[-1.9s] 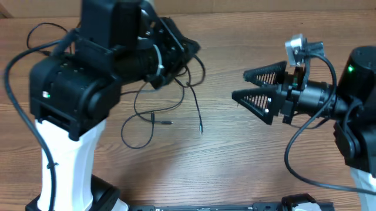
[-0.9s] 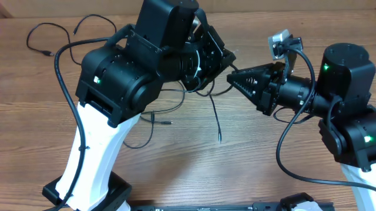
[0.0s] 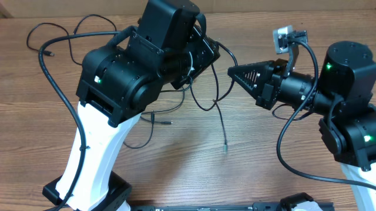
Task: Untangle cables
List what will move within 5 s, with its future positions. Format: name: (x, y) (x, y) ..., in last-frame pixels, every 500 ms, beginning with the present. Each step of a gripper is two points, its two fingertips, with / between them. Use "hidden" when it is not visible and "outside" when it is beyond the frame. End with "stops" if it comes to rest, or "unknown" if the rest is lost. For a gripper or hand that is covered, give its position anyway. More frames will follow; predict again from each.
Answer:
black USB cable: (216, 97) (214, 94) (213, 95) (213, 95) (215, 97) (215, 97) (215, 87) (216, 65) (217, 43) (199, 48) (204, 62)
robot's left gripper: (202, 59)/(214, 47) (202, 42)/(209, 32) (201, 51)/(211, 37) (210, 51)/(217, 40) (213, 50)/(217, 43) (207, 51)/(215, 36) (217, 52)/(220, 46) (225, 20)/(225, 20) outside outside (218, 10)/(218, 9)
robot's right gripper: (232, 70)/(232, 70) (230, 73)/(230, 73) (228, 71)/(228, 71) (226, 73)/(226, 73) (226, 74)/(226, 74) (225, 75)/(225, 75) (224, 76)/(224, 76) (230, 78)/(230, 78) (243, 91)/(265, 93) (225, 75)/(249, 71) (219, 59)/(235, 54)

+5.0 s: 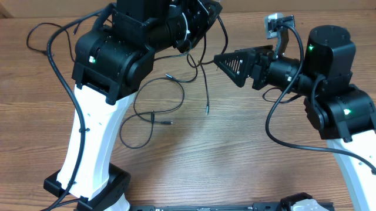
black USB cable: (204, 62) (205, 70) (210, 69) (220, 73) (223, 86) (236, 85) (240, 91) (244, 96) (248, 98) (248, 96) (247, 93)
robot's left gripper: (218, 10)/(218, 9) (225, 19)/(225, 19) (187, 31)/(197, 17) (167, 43)/(201, 35) (197, 62)/(227, 78) (216, 65)/(239, 83) (239, 71)/(251, 90) (243, 74)/(251, 92) (258, 82)/(262, 97) (260, 85)/(262, 93) (258, 86)/(260, 91)
robot's right gripper: (219, 59)/(235, 54) (224, 57)/(224, 57) (224, 64)/(224, 64) (239, 65)/(239, 65) (238, 66)/(238, 66) (250, 53)/(250, 53) (250, 52)/(250, 52) (259, 40)/(259, 40) (261, 37)/(261, 37) (264, 34)/(264, 34) (265, 32)/(265, 32)

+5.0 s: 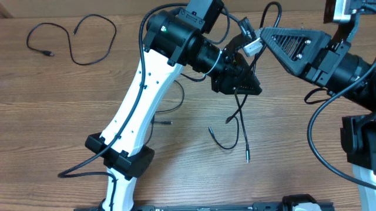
black USB cable: (247, 93) (247, 90) (247, 87) (239, 75) (230, 72) (249, 90) (251, 103) (239, 105) (235, 107) stops
robot's left gripper: (258, 86)/(260, 91) (253, 83)/(256, 88) (254, 85)/(254, 86) (228, 62)/(228, 62) (197, 32)/(197, 32) outside outside (175, 39)/(193, 35) (190, 64)/(220, 56) (190, 62)/(219, 66) (162, 82)/(196, 95)
robot's right gripper: (265, 32)/(265, 32) (266, 29)/(266, 29) (266, 28)/(266, 28) (258, 42)/(258, 42) (254, 89)/(254, 89) (289, 92)/(289, 92) (284, 85)/(284, 85) (259, 67)/(259, 67) (247, 71)/(247, 71) (249, 68)/(249, 68) (249, 68)/(249, 68)

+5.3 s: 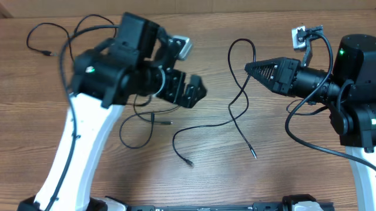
black USB cable: (233, 108) (233, 107) (234, 108) (233, 107) (231, 103) (227, 97) (220, 82) (211, 54) (177, 33) (150, 56) (133, 63)
robot's left gripper: (175, 83)/(205, 93) (209, 78)/(231, 89) (226, 75)/(242, 83) (241, 76)/(241, 76) (234, 74)/(234, 74) (222, 70)/(222, 70) (220, 54)/(220, 54) (211, 4)/(211, 4) outside outside (105, 22)/(105, 21)
robot's right gripper: (249, 68)/(249, 68) (248, 68)/(248, 68) (248, 66)/(248, 66) (249, 65)/(249, 65) (258, 64)/(258, 64) (288, 69)/(289, 71) (284, 72)/(292, 80) (282, 76)/(291, 85) (281, 81)/(291, 90) stops

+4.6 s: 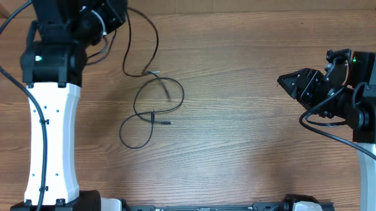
black USB cable: (147, 62) (129, 63) (115, 66) (100, 73) (91, 85) (77, 97) (64, 105) (57, 109) stops
robot's left gripper: (121, 5)/(121, 5) (104, 25)/(104, 25) (84, 41)/(84, 41) (52, 53)/(52, 53) (29, 69)/(29, 69) outside outside outside outside/(14, 105) (4, 123)/(14, 98) (29, 126)/(38, 104)
robot's right gripper: (281, 82)/(291, 90) (285, 86)/(295, 94) (290, 91)/(300, 98) (290, 92)/(300, 99) (293, 92)/(303, 100) (293, 93)/(304, 101) (294, 96)/(305, 104) stops

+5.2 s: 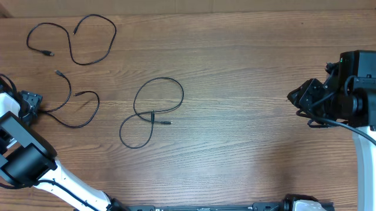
black USB cable: (55, 110) (53, 104) (51, 100) (49, 97) stops
robot's left gripper: (29, 122)/(36, 104) (39, 106)/(42, 98) (42, 97)/(46, 91) (42, 98)/(49, 85) (67, 114)/(81, 91) (63, 93)/(70, 68) (65, 95)/(86, 73) (88, 98)/(99, 90) (87, 89)/(95, 83) (86, 93)/(96, 85) (83, 48)/(97, 35)
robot's right gripper: (291, 99)/(302, 106) (291, 103)/(302, 111) (290, 105)/(301, 112) (290, 104)/(302, 112) (290, 100)/(302, 109) (289, 104)/(302, 113) (289, 104)/(302, 113) (287, 104)/(300, 113) (287, 104)/(300, 113) (287, 106)/(300, 115) (283, 102)/(303, 116)

